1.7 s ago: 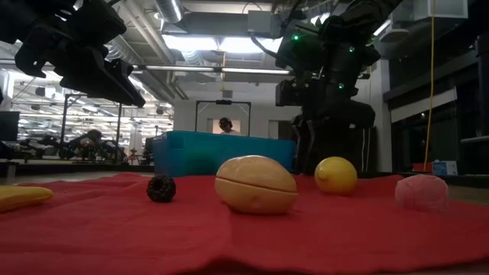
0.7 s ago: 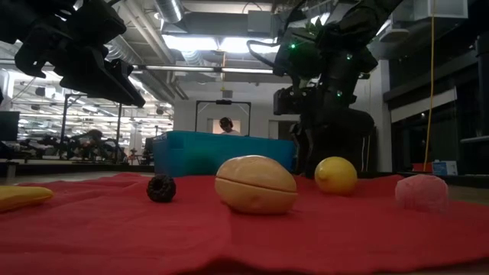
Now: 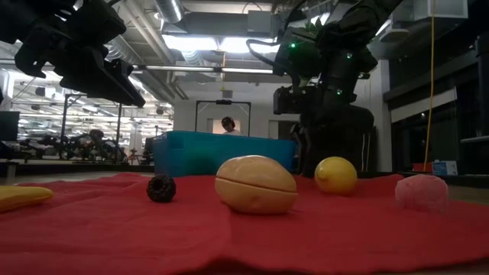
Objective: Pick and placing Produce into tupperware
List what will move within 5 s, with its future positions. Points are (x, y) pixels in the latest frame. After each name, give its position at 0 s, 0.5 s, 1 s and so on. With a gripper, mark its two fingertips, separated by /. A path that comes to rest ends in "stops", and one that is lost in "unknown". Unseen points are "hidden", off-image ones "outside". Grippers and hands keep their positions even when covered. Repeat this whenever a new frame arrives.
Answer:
small red berry: hidden (304, 168) (306, 170) (309, 174) (310, 176) (310, 176) (310, 176) (310, 176) hidden hidden hidden
robot's right gripper: (306, 189)/(303, 188) (311, 185)/(308, 185) (308, 165)/(306, 165) (312, 165)/(310, 165) (314, 165)/(314, 165) (312, 155)/(312, 156) (315, 155)/(307, 155) (319, 174)/(307, 171) (313, 181)/(301, 176) (318, 196)/(305, 191) (315, 195)/(308, 192)

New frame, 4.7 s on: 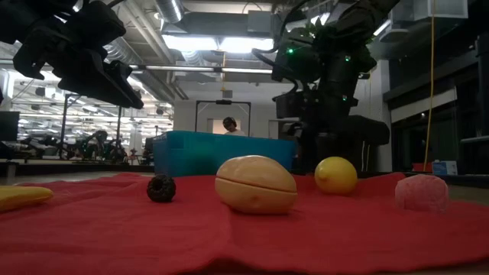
small red berry: hidden hidden hidden (305, 135) (308, 97) (317, 75) (322, 55) (295, 70) (264, 90) (245, 102) hidden
robot's right gripper: (317, 196)/(305, 191) (316, 195)/(308, 193) (310, 160)/(304, 160) (309, 146)/(304, 147) (310, 106)/(307, 108) (317, 78)/(312, 82) (327, 54)/(318, 59) (295, 68)/(291, 72) (260, 100)/(257, 102) (245, 119)/(242, 120) (250, 156)/(248, 155)

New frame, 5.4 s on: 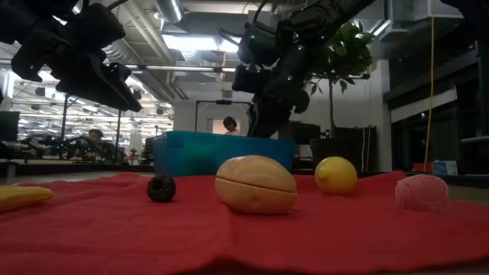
robot's left gripper: (139, 110)/(128, 110) (142, 106)/(131, 106) (118, 65)/(96, 59) (105, 51)/(81, 39) (96, 53)/(73, 33) (58, 5)/outside outside outside outside outside outside
robot's right gripper: (251, 155)/(248, 156) (253, 139)/(252, 142) (273, 95)/(270, 101) (317, 65)/(310, 74) (340, 66)/(330, 79) (356, 40)/(341, 58) (360, 36)/(344, 54) (376, 27)/(355, 46) (379, 39)/(357, 58) (376, 60)/(354, 77) (375, 63)/(354, 79)

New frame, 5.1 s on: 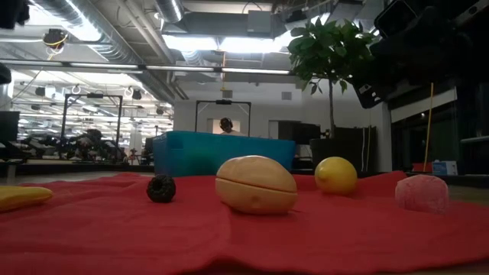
green toy vegetable: hidden hidden hidden hidden hidden hidden hidden (14, 6) (26, 14) (46, 27) (100, 38)
robot's left gripper: outside outside outside outside outside outside outside outside (48, 36)/(30, 24) (67, 39)/(49, 28) (134, 49)/(128, 43)
robot's right gripper: (375, 63)/(354, 79) (367, 67)/(348, 82) (367, 67)/(349, 82) (366, 66)/(348, 82) (366, 65)/(348, 81) (366, 65)/(348, 81) (366, 67)/(348, 83) (367, 69)/(348, 84) (367, 71)/(348, 84) (367, 42)/(346, 54) (342, 39)/(331, 51)

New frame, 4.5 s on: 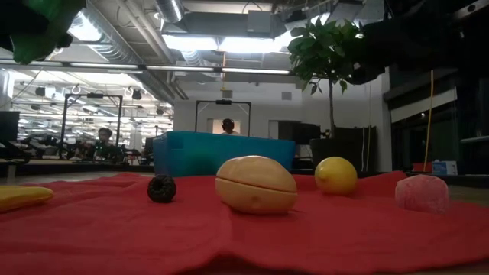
green toy vegetable: (46, 27) (100, 38) (155, 50) (191, 71) (198, 102) (203, 122) (207, 132) (208, 133) hidden hidden hidden
robot's left gripper: (67, 39)/(49, 28) (134, 49)/(128, 43) (174, 76)/(173, 72) (189, 79)/(188, 76) (192, 118)/(190, 117) (198, 142)/(195, 143) (200, 144)/(195, 145) (200, 144)/(196, 144) (200, 143)/(195, 144) (220, 107)/(214, 105) (196, 63)/(187, 56)
robot's right gripper: (367, 42)/(346, 54) (342, 39)/(331, 51) (331, 75)/(327, 82) (333, 85)/(329, 92) (334, 90)/(330, 97) (337, 98)/(333, 105) (338, 102)/(334, 109) (339, 104)/(335, 110) (340, 105)/(335, 111) (338, 84)/(331, 91) (356, 62)/(341, 74)

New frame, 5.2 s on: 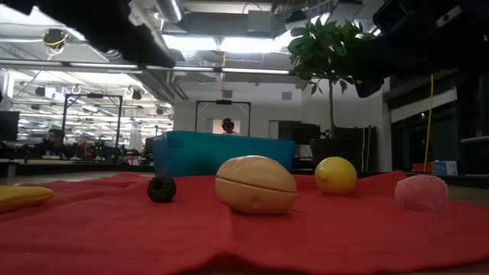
yellow lemon: (335, 176) (335, 176) (335, 176) (335, 176) (335, 176) (335, 176) (336, 176) (338, 176) (339, 176) (337, 171) (331, 158)
robot's left gripper: (174, 66)/(165, 59) (165, 78)/(159, 72) (165, 78)/(159, 73) (165, 79)/(159, 75) (165, 79)/(159, 75) (164, 80)/(158, 77) (163, 82)/(157, 79) (162, 82)/(156, 80) (161, 85)/(154, 83) stops
robot's right gripper: (355, 62)/(341, 74) (339, 82)/(330, 96) (321, 61)/(312, 75) (334, 81)/(316, 92) (360, 129)/(325, 131) (365, 160)/(328, 156) (358, 184)/(322, 176) (357, 194)/(321, 185) (361, 203)/(325, 192) (354, 201)/(327, 193) (339, 198)/(321, 190)

